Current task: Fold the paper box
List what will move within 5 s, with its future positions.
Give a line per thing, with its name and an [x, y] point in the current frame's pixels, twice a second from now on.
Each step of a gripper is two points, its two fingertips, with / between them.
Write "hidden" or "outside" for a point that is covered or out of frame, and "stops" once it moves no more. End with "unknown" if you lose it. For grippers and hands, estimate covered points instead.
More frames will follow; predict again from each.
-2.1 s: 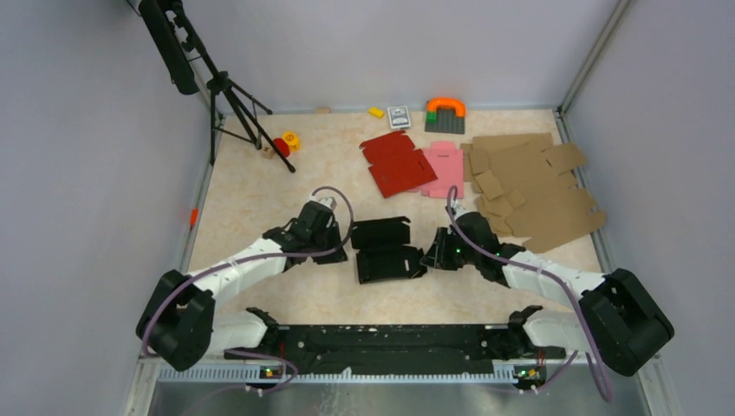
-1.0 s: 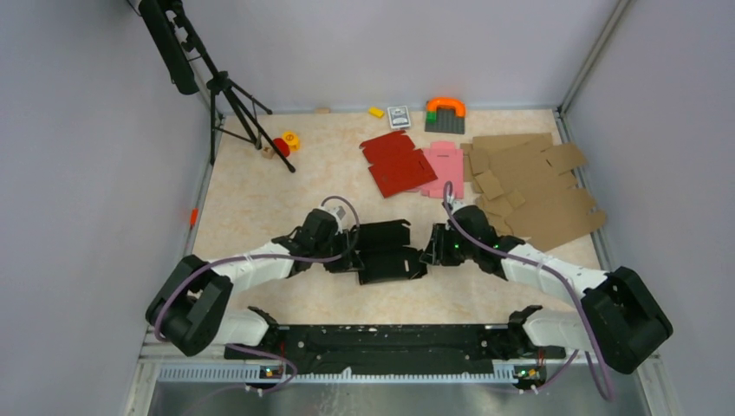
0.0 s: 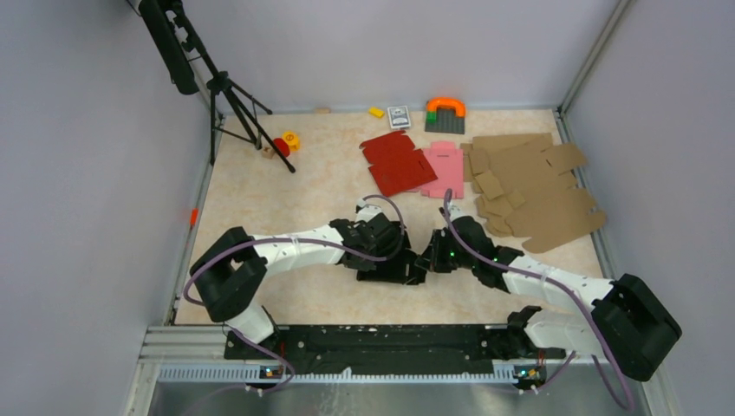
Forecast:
black paper box: [388, 254] [388, 256] [385, 258] [385, 260] [387, 253] [383, 218] stops
robot's left gripper: [360, 263]/[360, 263] [359, 261]/[359, 261] [351, 260]/[351, 260] [351, 260]/[351, 260] [353, 254]/[353, 254] [355, 223]/[355, 223] [361, 225]/[361, 225] stops
robot's right gripper: [416, 262]/[417, 262] [417, 265]/[417, 265] [421, 257]/[429, 258] [413, 262]/[413, 263] [405, 256]/[406, 256] [402, 228]/[402, 228] [412, 222]/[419, 224] [417, 231]/[426, 234] [418, 230]/[419, 230] [405, 228]/[405, 228] [400, 227]/[405, 227]

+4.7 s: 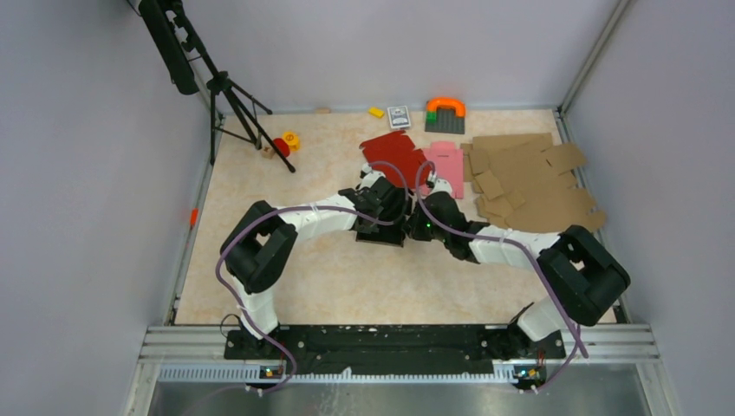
robot's right gripper: [403, 227]/[404, 227] [401, 227]/[403, 227] [398, 228]/[400, 229] [398, 227]/[399, 227] [399, 226]/[400, 226] [398, 225]/[399, 225] [399, 223]/[400, 223] [419, 219]/[424, 220] [422, 240]/[428, 243] [411, 236]/[418, 239] [408, 233]/[415, 237]

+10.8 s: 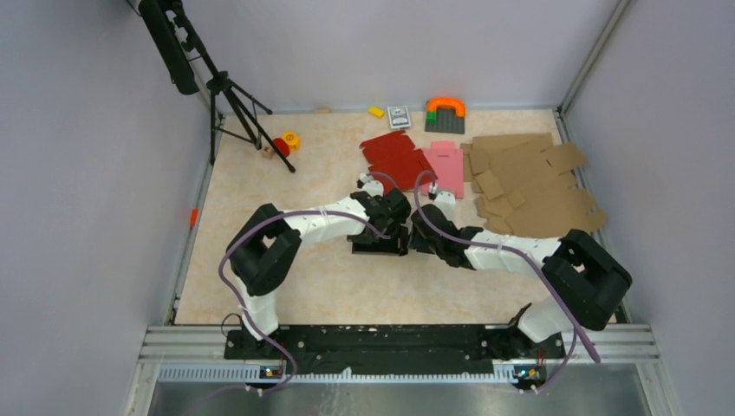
robot's right gripper: [410, 238]/[420, 240] [404, 242]/[415, 244] [399, 241]/[409, 242] [396, 242]/[402, 244] [398, 240]/[401, 241] [406, 250]/[411, 250] [410, 250]/[416, 251] [406, 252]/[412, 254] [404, 252]/[410, 254] [402, 250]/[407, 252] [396, 247]/[402, 248]

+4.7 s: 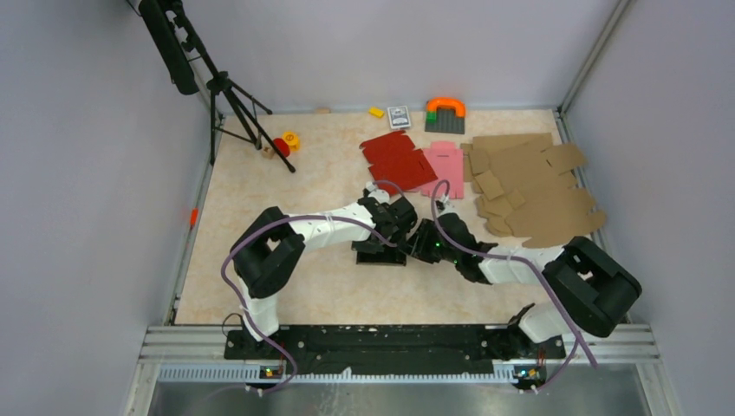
robot's left gripper: [359, 247]/[359, 247] [353, 245]/[353, 245] [355, 240]/[360, 240] [355, 241]/[360, 242] [333, 233]/[348, 233] [328, 238]/[351, 237] [340, 233]/[355, 233] [350, 234]/[357, 234] [361, 237]/[361, 237] stops
robot's right gripper: [400, 247]/[406, 249] [395, 246]/[400, 247] [398, 246]/[401, 246] [394, 244]/[397, 244] [403, 246]/[406, 246] [404, 249]/[407, 248] [409, 247]/[411, 247] [410, 247]/[411, 246] [413, 245]/[414, 245] stops

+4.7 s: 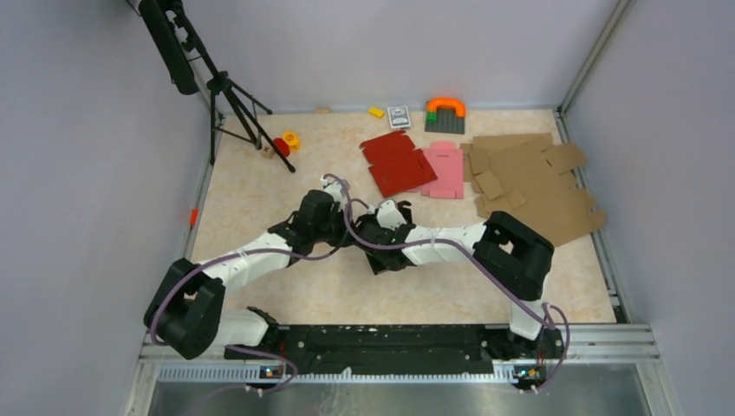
black paper box: [385, 239] [385, 239] [385, 240] [385, 239] [389, 238] [397, 235] [404, 228] [407, 224] [404, 222] stops
robot's left gripper: [362, 237]/[362, 237] [363, 237]/[363, 237] [362, 237]/[362, 237] [363, 236]/[363, 236] [365, 236]/[365, 236] [369, 233]/[369, 233] [377, 225]/[377, 225] [381, 216]/[381, 216] [380, 208]/[381, 209] [363, 208]/[372, 210] [361, 226]/[376, 228]
robot's right gripper: [415, 243]/[417, 242] [415, 243]/[417, 242] [413, 247]/[417, 245] [411, 249]/[421, 244] [404, 252]/[422, 245] [421, 235]/[442, 232] [426, 208]/[448, 202] [421, 207]/[432, 202] [422, 203]/[424, 202] [421, 208]/[427, 205] [420, 209]/[427, 205]

